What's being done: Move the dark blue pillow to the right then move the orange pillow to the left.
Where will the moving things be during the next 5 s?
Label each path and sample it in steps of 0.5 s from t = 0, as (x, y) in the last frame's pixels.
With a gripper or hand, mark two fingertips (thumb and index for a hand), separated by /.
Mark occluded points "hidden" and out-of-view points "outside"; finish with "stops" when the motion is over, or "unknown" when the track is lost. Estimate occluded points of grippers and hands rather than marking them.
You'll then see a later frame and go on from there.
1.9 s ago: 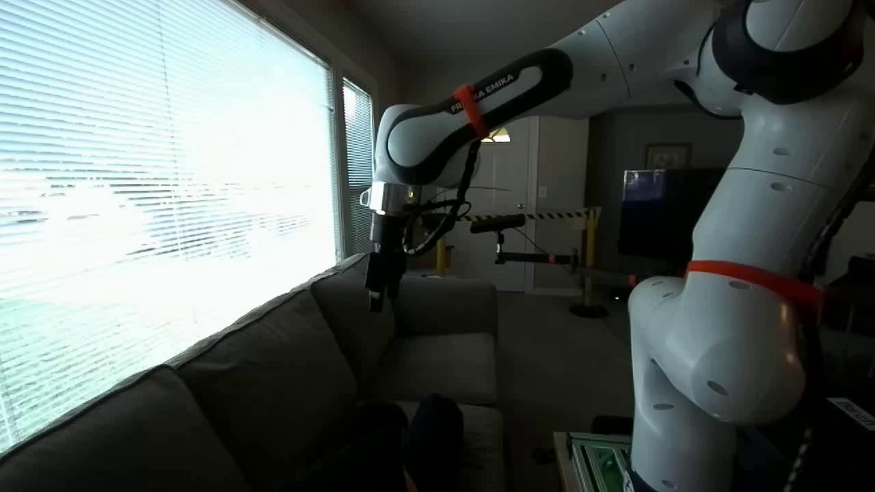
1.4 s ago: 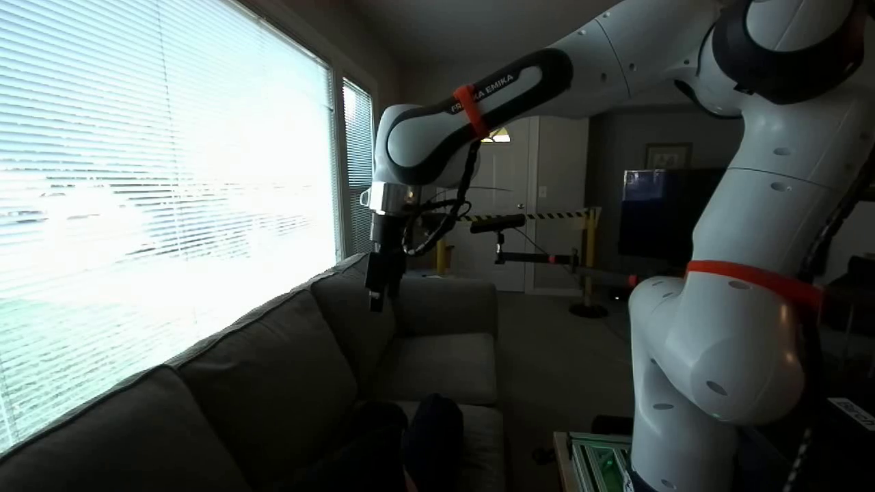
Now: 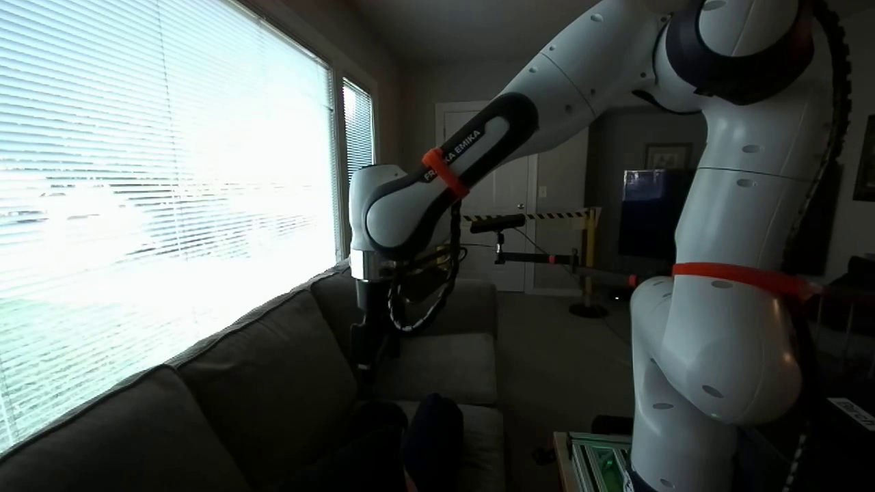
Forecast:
human hand: outside outside outside outside outside outside (868, 235)/(857, 241) (864, 235)/(851, 241) (859, 234)/(843, 242) (855, 236)/(838, 244) (854, 242)/(836, 251)
gripper: (393, 357)/(371, 381) (393, 391)/(373, 415) (403, 417)/(388, 444) (415, 429)/(398, 458) (403, 441)/(380, 466) (395, 466)/outside (389, 435)/(367, 464) (414, 414)/(386, 438) (400, 416)/(367, 435) (387, 418)/(351, 432) (406, 426)/(369, 436)

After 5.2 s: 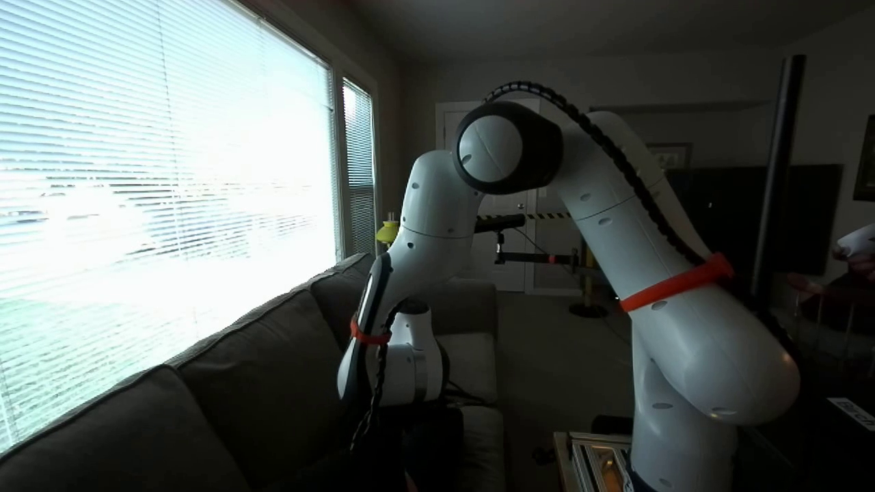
dark blue pillow: (361, 465) (361, 465) (356, 465) (347, 464) (339, 462) (329, 457) (320, 451) (329, 432) (349, 414) (370, 401) (384, 406)
human hand: (853, 246)/(835, 254) (858, 252)/(844, 261) (862, 233)/(848, 241) (865, 205)/(852, 214) (859, 171)/(842, 182) (847, 142)/(827, 154) (834, 119)/(811, 130) (824, 110)/(802, 121) (814, 118)/(797, 130) (805, 130)/(793, 142) (803, 142)/(791, 153)
gripper: (407, 430)/(369, 438) (398, 442)/(360, 449) (382, 456)/(366, 459) (362, 454)/(356, 455) (346, 444)/(340, 445) (324, 414)/(318, 415) (310, 385)/(304, 385) (317, 345)/(312, 345) (348, 306)/(343, 307) (375, 288)/(371, 290) (394, 294)/(390, 296)

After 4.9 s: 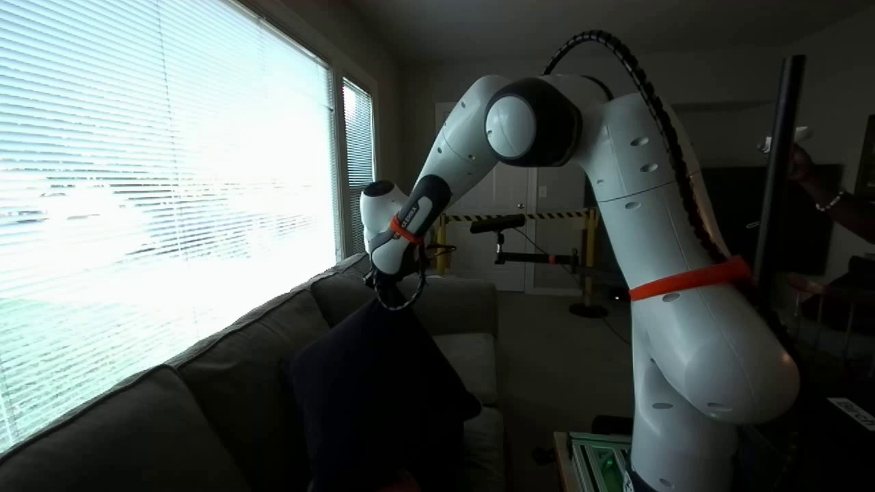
dark blue pillow: (381, 402) (393, 416) stops
human hand: (801, 144)/(790, 154) (808, 137)/(793, 148) (832, 145)/(806, 155) (847, 173)/(825, 182) (861, 210)/(845, 221) outside (870, 251)/(859, 258) outside outside outside outside
gripper: (390, 292)/(386, 294) (402, 286)/(388, 295) (388, 284)/(362, 300) (364, 331)/(331, 344) (374, 378)/(337, 389) (402, 422)/(366, 439) (419, 441)/(389, 465) (428, 431)/(399, 454) (431, 424)/(400, 444) (444, 449)/(409, 466) (427, 469)/(390, 486)

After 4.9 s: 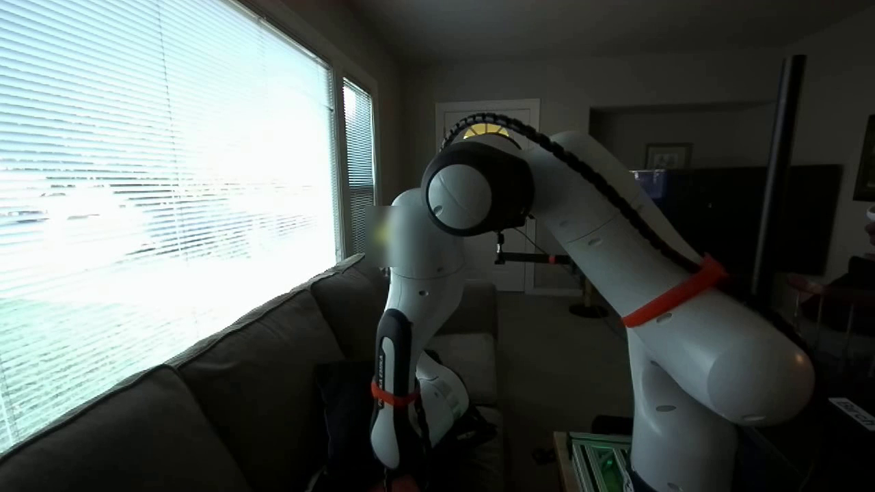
human hand: outside outside (871, 234)/(863, 242) outside outside outside outside outside outside (871, 202)/(861, 210) outside
gripper: (428, 469)/(391, 486) (423, 466)/(386, 482) (413, 477)/(376, 489) (413, 481)/outside outside outside outside outside outside outside outside

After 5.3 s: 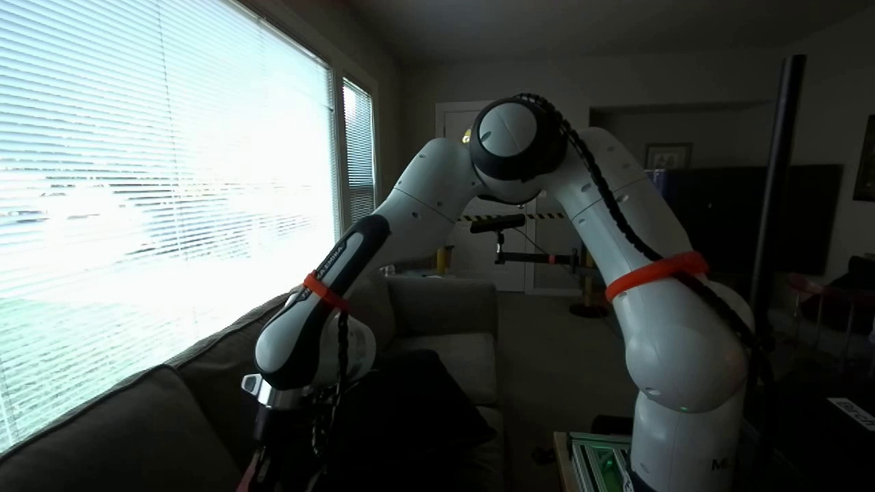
orange pillow: (254, 487) (249, 487) (251, 487) (253, 487) (261, 485) (285, 481) hidden hidden hidden hidden hidden

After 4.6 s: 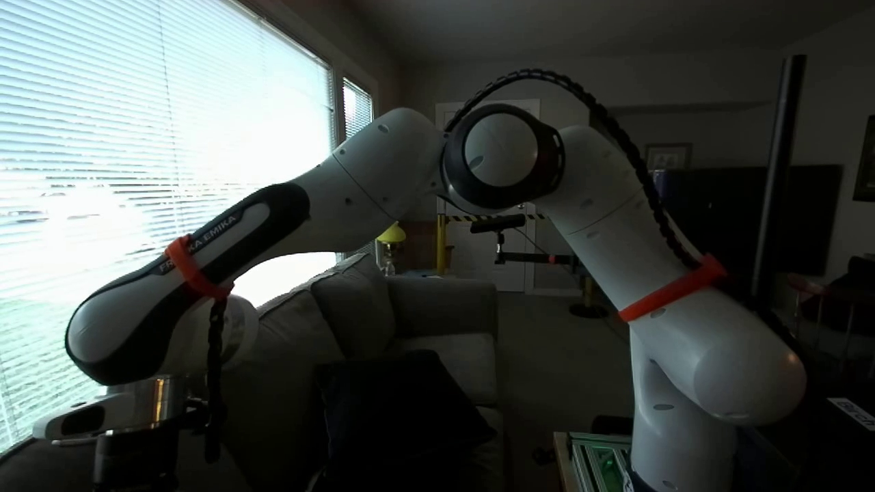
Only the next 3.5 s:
gripper: outside outside outside outside outside (111, 476)/(152, 474) (175, 449)/(211, 450) (182, 431)/(209, 438)

